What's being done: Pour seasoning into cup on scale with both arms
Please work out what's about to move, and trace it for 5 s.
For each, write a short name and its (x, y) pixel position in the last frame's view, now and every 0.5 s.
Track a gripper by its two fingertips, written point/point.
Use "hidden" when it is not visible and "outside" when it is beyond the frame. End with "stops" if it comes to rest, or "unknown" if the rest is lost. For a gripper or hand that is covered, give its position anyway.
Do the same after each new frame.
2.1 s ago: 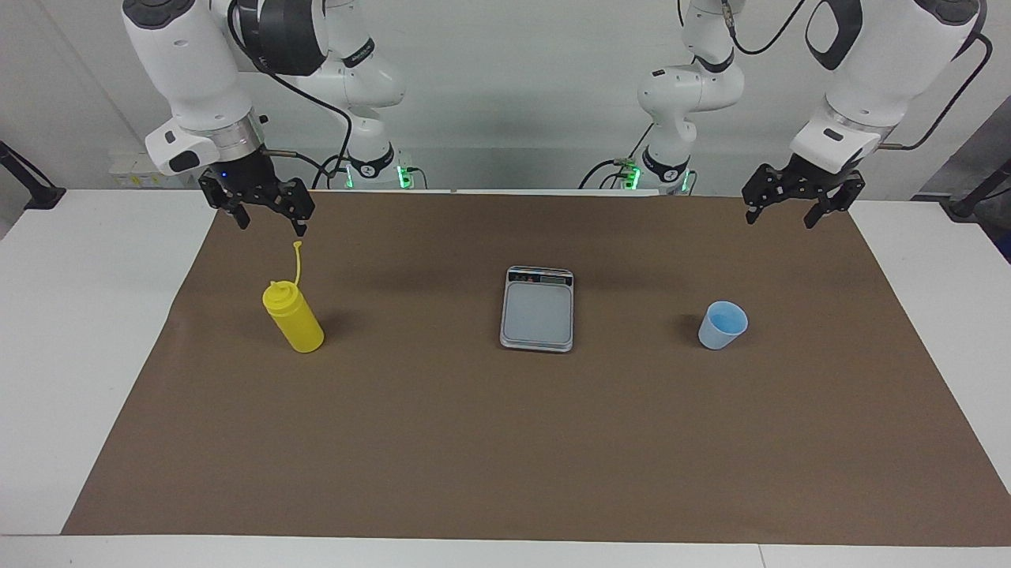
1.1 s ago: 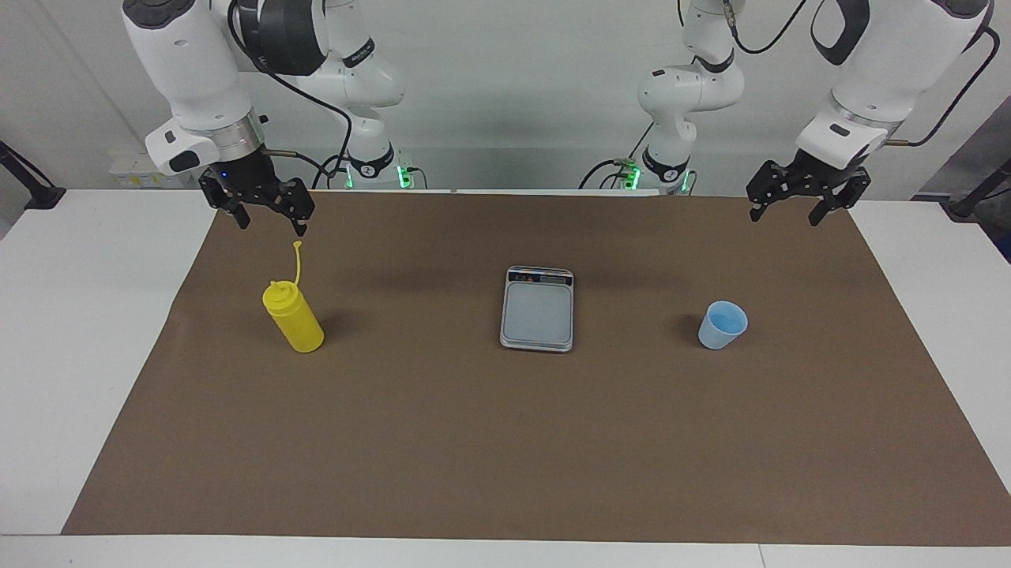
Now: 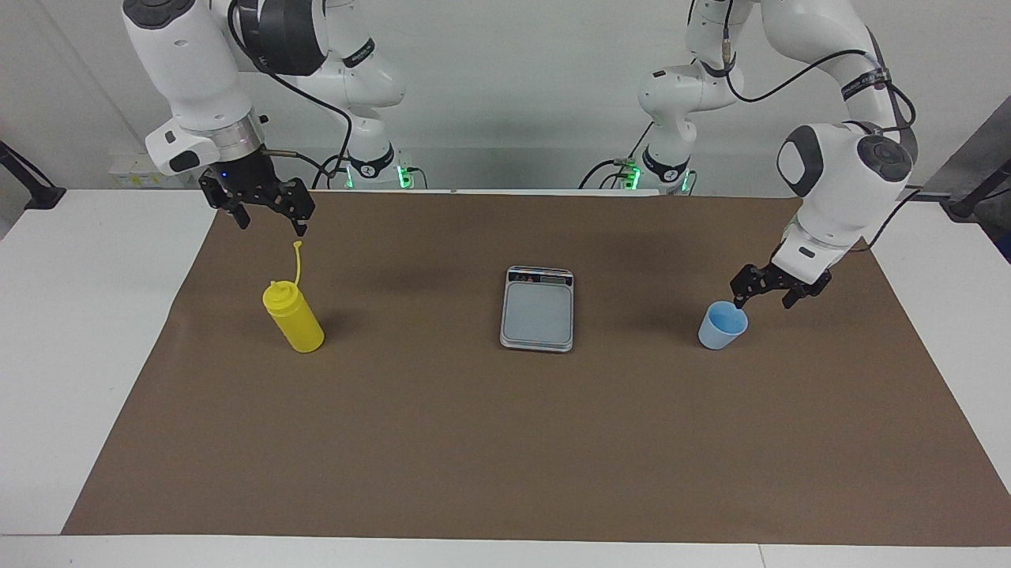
blue plastic cup: (722, 325) (722, 325) (719, 325) (727, 325) (705, 309) (620, 291) (545, 298) (541, 303) stops
robot's left gripper: (743, 305)/(789, 303) (728, 317)/(768, 312) (718, 329)/(750, 323) (739, 331)/(740, 330) (736, 312)/(737, 312) (628, 296)/(630, 296) (558, 306)/(559, 306) (553, 311)/(557, 310) (554, 317)/(583, 314) (631, 301)/(680, 298) (719, 285)/(773, 285)

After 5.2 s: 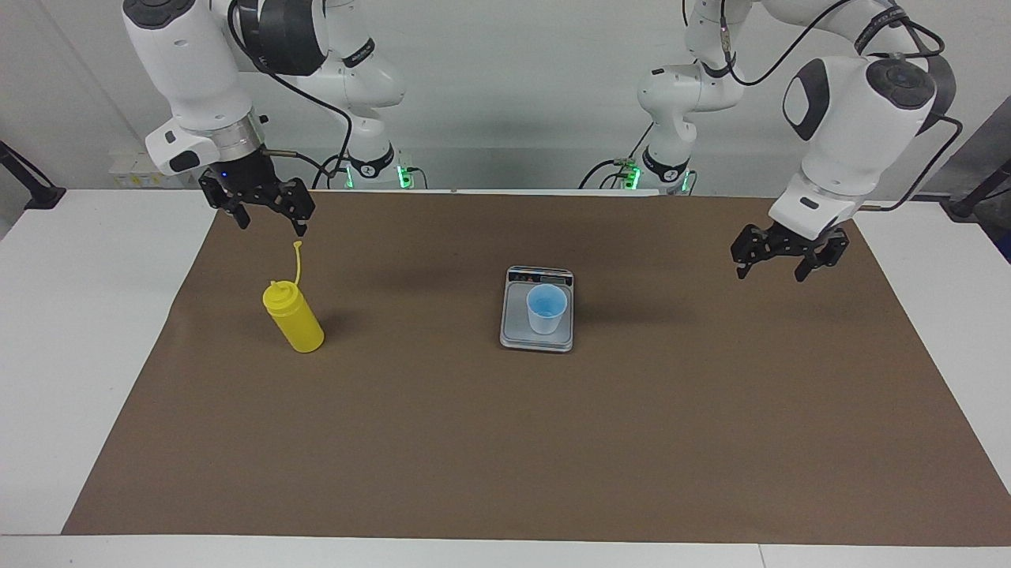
robot's left gripper: (743, 276)/(798, 277) (770, 238)/(827, 240) (758, 226)/(814, 230) (767, 220)/(822, 223) stops
robot's right gripper: (247, 225)/(300, 232) (247, 225)/(300, 232) (247, 225)/(300, 232) (247, 225)/(300, 232) (241, 224)/(294, 232) (227, 220)/(277, 232) (217, 246)/(250, 268) (227, 294)/(247, 324) (256, 312)/(270, 344) (293, 311)/(307, 343) (307, 303)/(315, 326)

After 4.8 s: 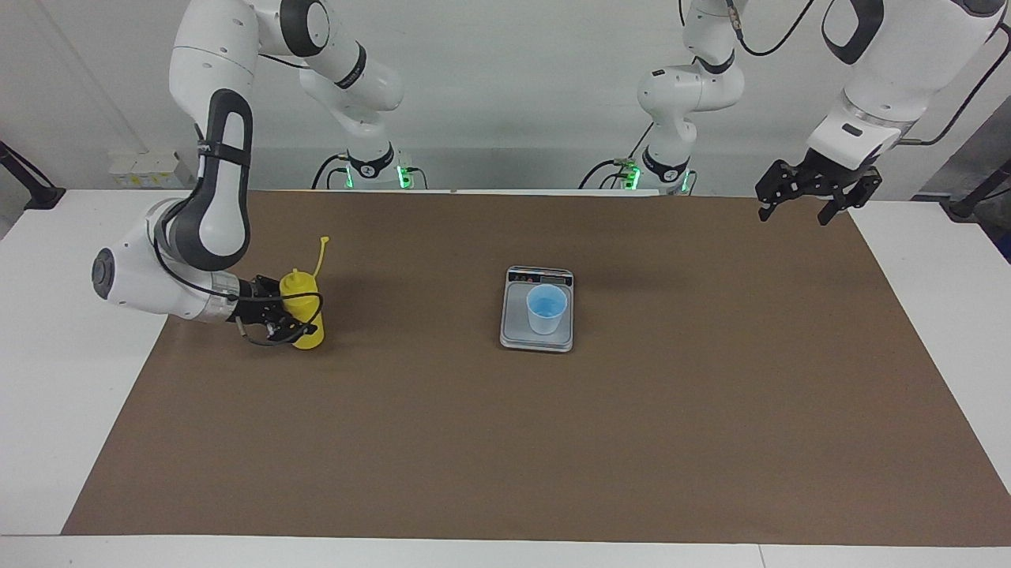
yellow squeeze bottle: (303, 308) (328, 306) (384, 314) (417, 325) (440, 337) (452, 344) (458, 343) (469, 337) (481, 331) stops
robot's right gripper: (301, 303)/(313, 331) (321, 301)/(327, 327) (392, 309)/(394, 335) (417, 315)/(420, 340) (429, 334)/(436, 358) (445, 337)/(456, 359) (448, 340)/(464, 360) (450, 337)/(469, 356) (474, 325)/(496, 341) (469, 328)/(491, 344) (467, 329)/(488, 345)

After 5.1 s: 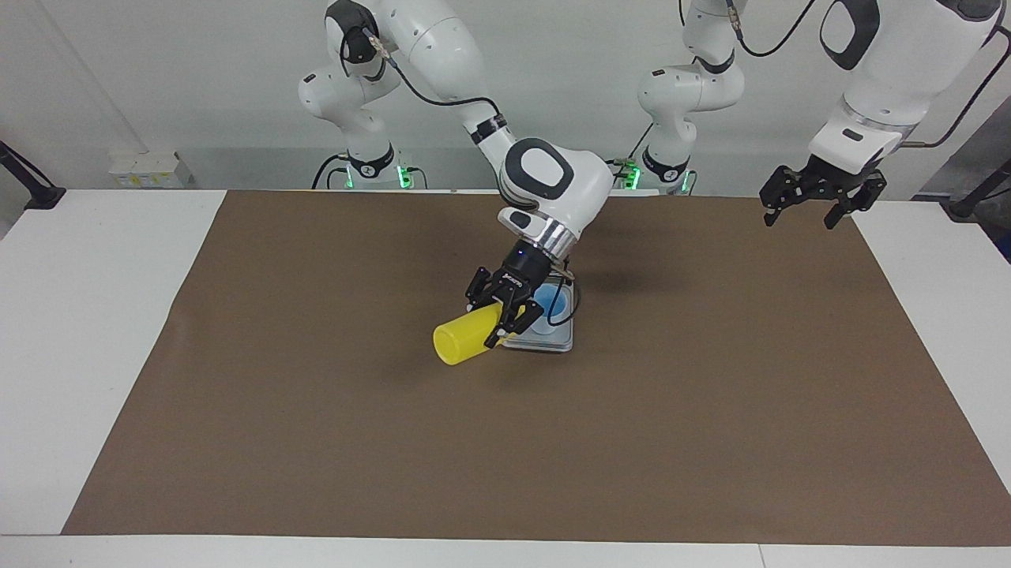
yellow squeeze bottle: (479, 331) (448, 331) (420, 316) (387, 312) (354, 309) (337, 303) (322, 304) (308, 308) stops
robot's right gripper: (465, 329)/(486, 346) (437, 328)/(451, 347) (411, 306)/(416, 329) (381, 308)/(387, 333) (347, 305)/(358, 326) (335, 298)/(345, 317) (314, 293)/(324, 322) (262, 278)/(280, 308) (276, 254)/(318, 269) (273, 229)/(324, 238) (273, 225)/(327, 232)

